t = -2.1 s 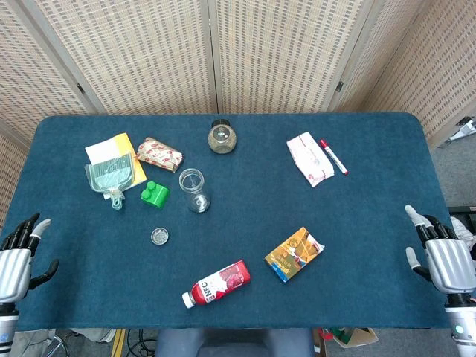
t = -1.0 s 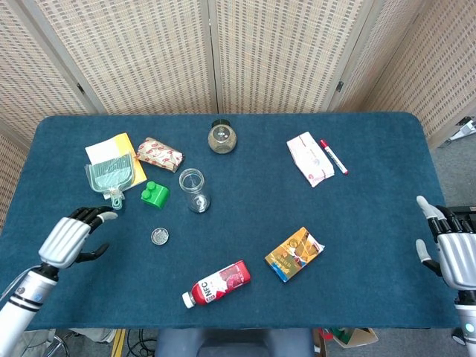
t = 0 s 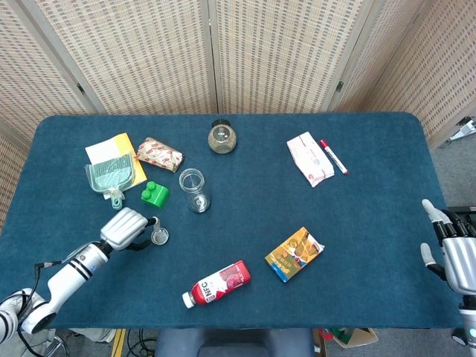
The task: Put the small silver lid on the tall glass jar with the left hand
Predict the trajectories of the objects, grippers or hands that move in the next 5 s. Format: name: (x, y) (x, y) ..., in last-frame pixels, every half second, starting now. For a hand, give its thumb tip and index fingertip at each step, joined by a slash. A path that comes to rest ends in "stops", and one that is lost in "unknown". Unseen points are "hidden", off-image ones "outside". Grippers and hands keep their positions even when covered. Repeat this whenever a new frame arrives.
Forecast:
small silver lid: (160, 237) (160, 237) (160, 237) (160, 236) (161, 235) (162, 234) (155, 225) (146, 202) (166, 180) (187, 178) (191, 178)
left hand: (150, 241)/(157, 228) (158, 240)/(164, 229) (159, 240)/(165, 230) (160, 240)/(164, 230) (161, 238)/(164, 229) (161, 236)/(164, 227) (154, 226)/(156, 218) (144, 202)/(147, 196) (163, 181)/(166, 173) (185, 177)/(188, 170) (190, 176)/(193, 170)
right hand: (425, 245)/(425, 201) (430, 247)/(431, 203) (435, 248)/(438, 204) (438, 250)/(442, 206) (441, 251)/(445, 207) (442, 251)/(446, 207) (441, 249)/(445, 205) (440, 242)/(444, 197) (445, 241)/(448, 196) (449, 241)/(453, 195) (451, 243)/(456, 197)

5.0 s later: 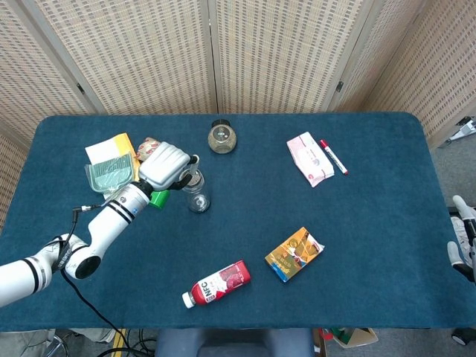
left hand: (190, 176)/(193, 170) (188, 177)/(191, 170) (188, 178)/(192, 170) (182, 180)/(187, 167) (170, 183)/(179, 164) (175, 187)/(186, 168) (178, 191)/(188, 171) (178, 193)/(186, 173) (176, 193)/(183, 173) (168, 186)/(174, 163) (117, 200)/(119, 171)
right hand: (451, 243)/(456, 197) (454, 245)/(460, 198) (456, 245)/(462, 199) (455, 244)/(461, 198) (453, 243)/(458, 196) (454, 243)/(460, 197) (455, 244)/(461, 198) (456, 245)/(462, 198) (456, 245)/(463, 199) (457, 245)/(463, 199) (442, 247)/(444, 200)

